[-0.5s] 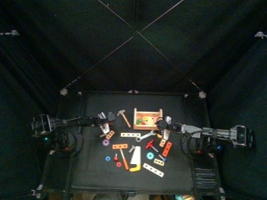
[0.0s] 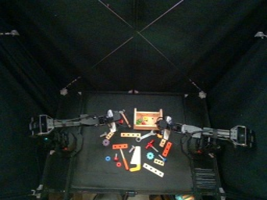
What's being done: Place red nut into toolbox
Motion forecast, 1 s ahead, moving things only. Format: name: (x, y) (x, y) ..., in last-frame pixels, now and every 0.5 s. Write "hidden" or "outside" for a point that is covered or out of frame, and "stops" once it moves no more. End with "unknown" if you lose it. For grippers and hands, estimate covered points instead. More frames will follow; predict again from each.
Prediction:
red nut: (121, 122) (137, 116) (141, 117)
robot's left gripper: (121, 122) (137, 117) (141, 117)

